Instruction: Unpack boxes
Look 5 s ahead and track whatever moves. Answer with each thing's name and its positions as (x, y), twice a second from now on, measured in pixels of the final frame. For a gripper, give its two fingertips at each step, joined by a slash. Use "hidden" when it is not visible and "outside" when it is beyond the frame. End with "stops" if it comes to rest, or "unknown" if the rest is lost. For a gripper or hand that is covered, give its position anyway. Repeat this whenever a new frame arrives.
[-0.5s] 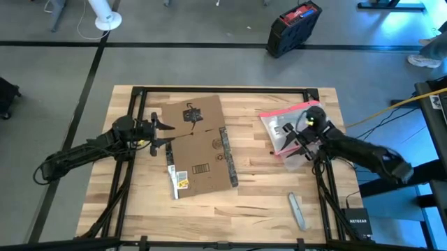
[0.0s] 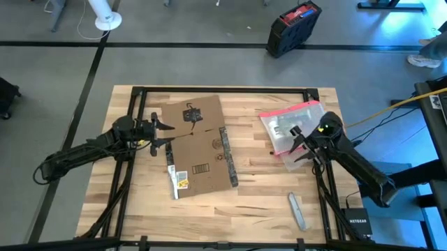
robot's left gripper: (175, 129)/(175, 138) (175, 129)/(175, 138) (175, 130)/(175, 138) (175, 129)/(176, 138) (174, 144)/(171, 152) stops
robot's right gripper: (295, 161)/(289, 154) (298, 165)/(292, 159) (296, 164)/(290, 158) (288, 154)/(283, 147) stops

